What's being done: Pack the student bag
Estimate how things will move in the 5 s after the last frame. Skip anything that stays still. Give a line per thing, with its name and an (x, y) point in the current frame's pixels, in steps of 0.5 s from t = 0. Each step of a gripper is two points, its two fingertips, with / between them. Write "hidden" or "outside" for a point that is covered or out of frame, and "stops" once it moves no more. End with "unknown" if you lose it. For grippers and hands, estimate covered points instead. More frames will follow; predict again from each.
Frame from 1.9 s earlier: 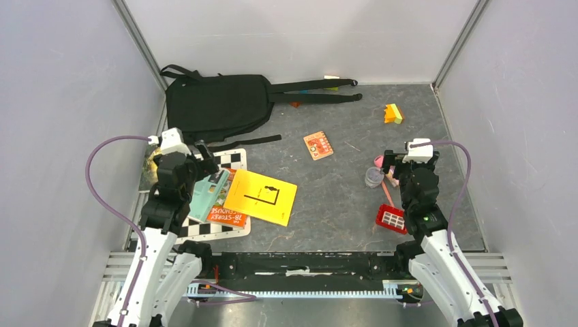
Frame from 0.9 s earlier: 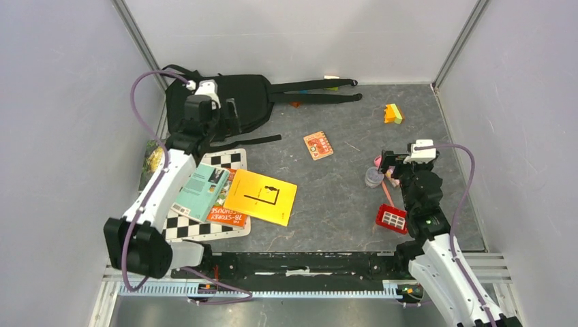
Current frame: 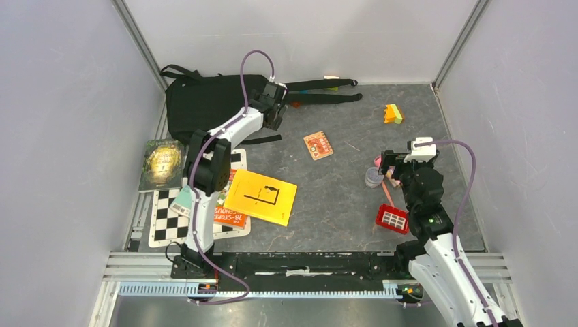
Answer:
black backpack: (219, 107) (219, 107) (217, 104) (225, 85) (239, 100) (255, 116) (270, 128) (278, 136) (278, 139) (277, 140) (281, 130)
robot's left gripper: (249, 115)/(269, 123) (249, 114)/(266, 123) (249, 110)/(249, 110) (220, 53)/(220, 53) (232, 67)/(232, 67) (242, 119)/(242, 119) (246, 126)/(246, 126) (254, 131)/(254, 131) (254, 135)/(254, 135) stops
robot's right gripper: (383, 151)/(411, 151) (382, 152)/(411, 151) (378, 154)/(405, 152) (377, 154)/(404, 151) (365, 154)/(391, 146) (343, 159)/(362, 146) (310, 182)/(325, 168) (281, 195)/(291, 175) (271, 194)/(275, 173) (266, 174)/(267, 150) (264, 96)/(278, 85)

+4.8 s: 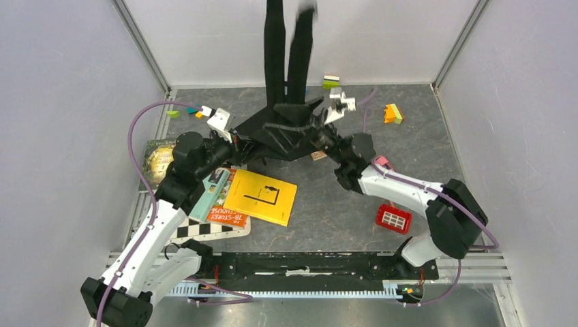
black backpack: (281, 129) (281, 133) (280, 133) (280, 133) (277, 131) (287, 126) (311, 143) (295, 168) (281, 188) (276, 195) (276, 195)
robot's left gripper: (255, 139)/(255, 139) (255, 140)/(255, 140) (251, 137)/(251, 137) (251, 137)/(251, 137) (251, 136)/(251, 136) (253, 117)/(253, 117) (267, 141)/(267, 141) (245, 160)/(245, 160) (191, 186)/(216, 177) (199, 164)/(225, 157) (211, 164)/(237, 161)
robot's right gripper: (266, 123)/(275, 105) (275, 96)/(290, 89) (309, 96)/(329, 86) (319, 156)/(336, 153) (307, 148)/(321, 146) (309, 85)/(309, 85) (323, 92)/(323, 92) (294, 120)/(294, 120) (250, 158)/(264, 146) (283, 161)/(305, 144) (323, 186)/(346, 175)

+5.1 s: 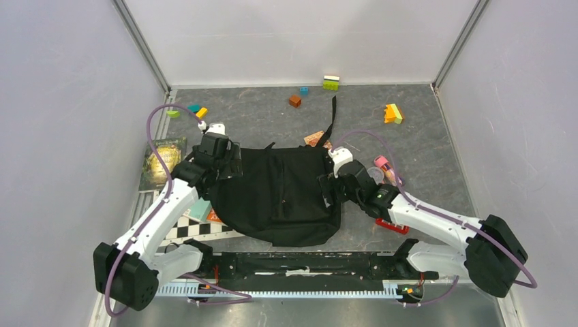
black backpack: (276, 195) (283, 198) (297, 198) (297, 198) (297, 198) (297, 198) (297, 197) stops
robot's left gripper: (212, 169)/(237, 167) (235, 175)/(235, 175) (236, 191)/(259, 187) (251, 142)/(274, 142) (265, 149)/(282, 150) (270, 154)/(280, 155) (275, 155)/(275, 155) (270, 143)/(270, 143) (271, 143)/(271, 143) (268, 141)/(268, 141) (247, 141)/(247, 141)
robot's right gripper: (322, 193)/(343, 182) (333, 192)/(334, 192) (336, 185)/(351, 176) (333, 184)/(355, 172) (330, 185)/(351, 174) (332, 193)/(352, 183) (333, 193)/(354, 183) (323, 181)/(344, 170) (289, 169)/(305, 159) (306, 164)/(306, 164) (318, 163)/(318, 163)

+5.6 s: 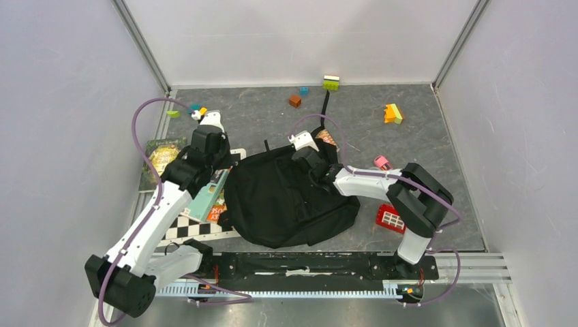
black backpack: (291, 194) (290, 196) (290, 199) (288, 197) (286, 189) (291, 178) (297, 176) (299, 180) (299, 181) (296, 179) (292, 176)
small orange notebook: (324, 144) (324, 144) (324, 144) (324, 144) (324, 144) hidden (343, 140) stops
robot's left gripper: (229, 154)/(229, 154) (235, 159)/(235, 159) (236, 162)/(236, 162) (238, 164)/(238, 164) (226, 163)/(226, 163) (231, 164)/(231, 164) (241, 171)/(241, 171) (240, 172)/(240, 172) (239, 172)/(239, 172) (239, 173)/(239, 173) (240, 178)/(240, 178)
robot's right gripper: (316, 162)/(316, 162) (274, 158)/(287, 136) (249, 179)/(249, 153) (241, 173)/(241, 161) (238, 157)/(238, 157) (261, 128)/(261, 128) (271, 125)/(283, 119) (275, 143)/(291, 137) (253, 158)/(266, 155) (242, 155)/(247, 155) (239, 149)/(239, 149)

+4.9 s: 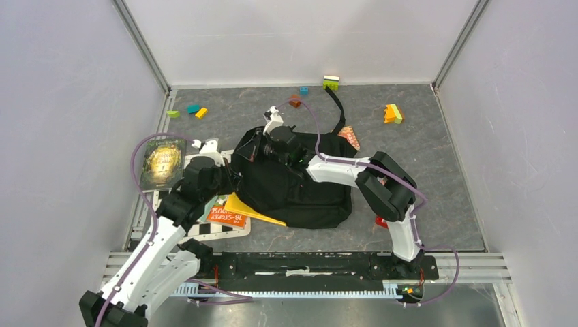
robot's left gripper: (240, 177)/(240, 177) (251, 194)/(251, 194) (237, 193)/(259, 192) (221, 172)/(246, 169) (231, 160)/(252, 159) (234, 162)/(249, 162) (241, 162)/(241, 162) (239, 163)/(239, 163) (241, 168)/(241, 168) (218, 177)/(242, 172) (209, 158)/(234, 151)
robot's right gripper: (240, 149)/(240, 149) (242, 132)/(242, 132) (247, 135)/(254, 135) (273, 145)/(290, 140) (260, 207)/(269, 189) (244, 208)/(251, 190) (253, 196)/(253, 196) (272, 197)/(272, 197) (284, 204)/(284, 204) (284, 215)/(295, 196) (243, 192)/(257, 174)

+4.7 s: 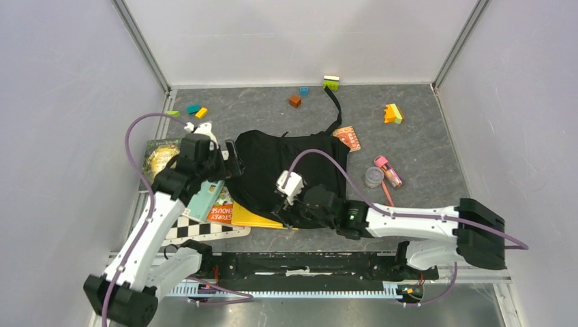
robot's left gripper: (218, 170)/(242, 165) (198, 158)/(223, 149) (192, 158)/(217, 148) (193, 157)/(218, 147) (195, 156)/(220, 147) (208, 155)/(232, 148) (223, 163)/(245, 159) (235, 168)/(238, 167) stops
robot's right gripper: (274, 211)/(287, 191) (238, 187)/(250, 174) (235, 181)/(240, 177) (238, 175)/(238, 175) (243, 177)/(243, 177) (270, 169)/(270, 169) (292, 169)/(292, 169) (328, 180)/(328, 180) (328, 195)/(342, 191) (317, 171)/(340, 164) (328, 168)/(328, 168)

